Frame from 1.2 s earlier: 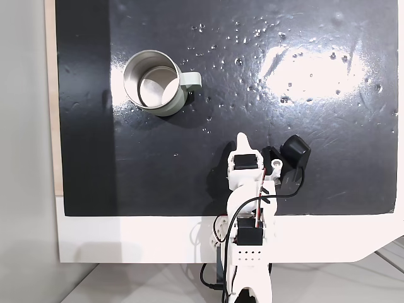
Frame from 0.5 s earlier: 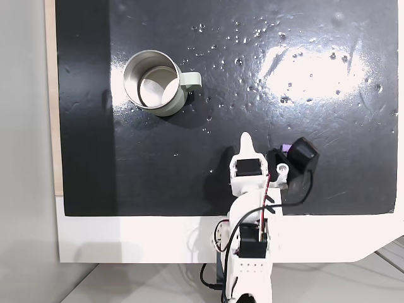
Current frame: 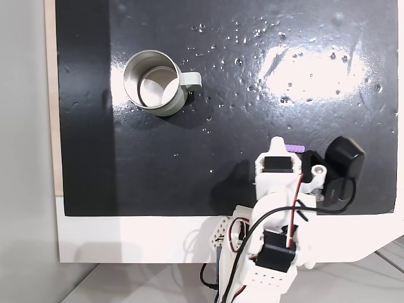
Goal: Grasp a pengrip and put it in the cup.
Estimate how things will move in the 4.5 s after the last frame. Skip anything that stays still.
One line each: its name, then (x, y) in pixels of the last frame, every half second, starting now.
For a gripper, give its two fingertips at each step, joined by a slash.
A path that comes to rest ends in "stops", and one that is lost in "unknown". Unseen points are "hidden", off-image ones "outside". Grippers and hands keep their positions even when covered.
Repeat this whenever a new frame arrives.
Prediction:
purple pen grip: (294, 148) (294, 148) (294, 148) (294, 148) (294, 148) (280, 138) (257, 121) (244, 111) hidden hidden
gripper: (281, 139)/(281, 139) (294, 150)/(295, 137) (301, 160)/(301, 142) (301, 158)/(300, 140) (299, 157)/(298, 141) (298, 158)/(298, 157) (279, 136)/(279, 135) (223, 92)/(222, 91) (183, 63)/(183, 62) (156, 66)/(155, 66)

